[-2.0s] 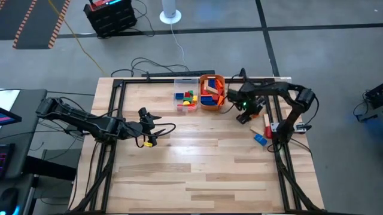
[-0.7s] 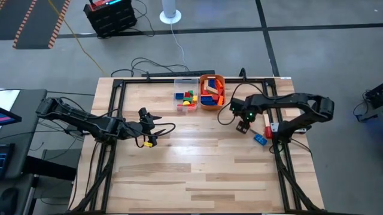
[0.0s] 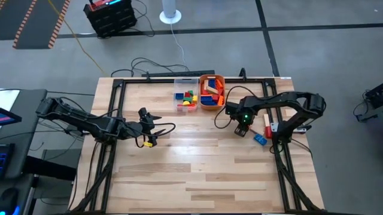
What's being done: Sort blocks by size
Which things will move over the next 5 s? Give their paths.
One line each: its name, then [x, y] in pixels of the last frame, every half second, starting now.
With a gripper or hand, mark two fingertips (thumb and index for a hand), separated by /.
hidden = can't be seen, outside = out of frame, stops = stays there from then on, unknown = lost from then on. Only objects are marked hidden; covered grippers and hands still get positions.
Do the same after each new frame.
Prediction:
small orange block: hidden [217, 114] [185, 95] [180, 102] stops
robot's right gripper: [245, 129]/[248, 124] [214, 118]/[216, 113] [181, 98]/[184, 93] [210, 116]/[213, 108] [252, 141]/[257, 133] [257, 141]/[263, 133] [259, 142]/[263, 134] [251, 141]/[252, 138] [233, 137]/[235, 133] [231, 136]/[229, 126] [237, 136]/[231, 128]

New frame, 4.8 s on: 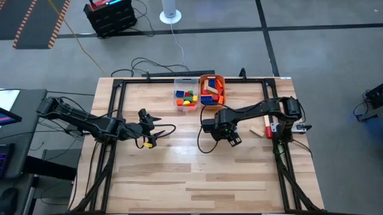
robot's right gripper: [232, 135]/[227, 127] [238, 134]/[233, 127] [218, 131]/[215, 127] [192, 107]/[192, 101] [212, 91]/[216, 85] [234, 105]/[239, 97] [253, 132]/[257, 124] [255, 134]/[259, 127] [251, 132]/[253, 129] [236, 113]/[238, 110] [212, 100]/[215, 97]

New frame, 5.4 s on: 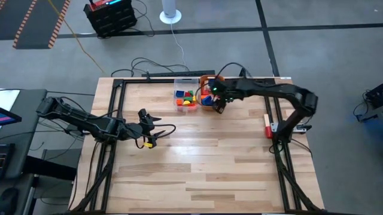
robot's right gripper: [218, 102]/[222, 95] [252, 123]/[257, 117] [262, 130]/[267, 123] [260, 129]/[264, 123] [265, 129]/[270, 124] [270, 132]/[272, 126] [273, 134]/[274, 128] [257, 137]/[257, 132] [241, 129]/[240, 122] [232, 117]/[229, 110] [238, 115]/[243, 109]

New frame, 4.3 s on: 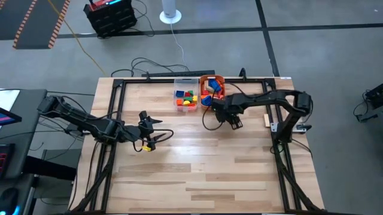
long red block: hidden hidden [245, 112] hidden hidden hidden [222, 94] stops
robot's right gripper: [232, 119]/[229, 111] [228, 113]/[231, 106] [243, 115]/[249, 110] [241, 116]/[246, 112] [235, 110]/[238, 107] [212, 97]/[216, 93] [223, 99]/[229, 92] [255, 120]/[262, 113] [263, 126]/[267, 119] [264, 129]/[268, 123] [252, 141]/[255, 136]

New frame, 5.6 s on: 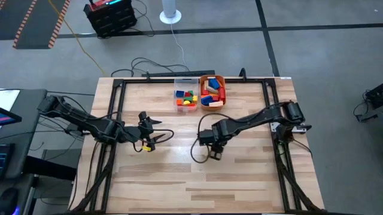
robot's left gripper: [162, 122]/[165, 133] [162, 122]/[165, 133] [161, 122]/[164, 133] [161, 122]/[164, 133] [162, 122]/[165, 133] [161, 120]/[164, 131] [158, 120]/[161, 132] [156, 105]/[160, 116] [146, 108]/[151, 116] [148, 115]/[150, 124] [149, 116]/[151, 125]
robot's right gripper: [218, 147]/[220, 140] [204, 156]/[202, 148] [208, 156]/[206, 148] [208, 150]/[207, 145] [203, 109]/[203, 104] [207, 88]/[211, 83] [222, 91]/[226, 84] [236, 102]/[240, 96] [245, 106]/[248, 100] [243, 114]/[245, 107] [240, 118]/[241, 111]

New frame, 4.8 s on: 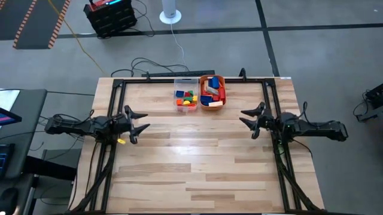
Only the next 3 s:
human hand: outside outside outside outside outside [0, 211]/[6, 204] [0, 199]/[4, 190]

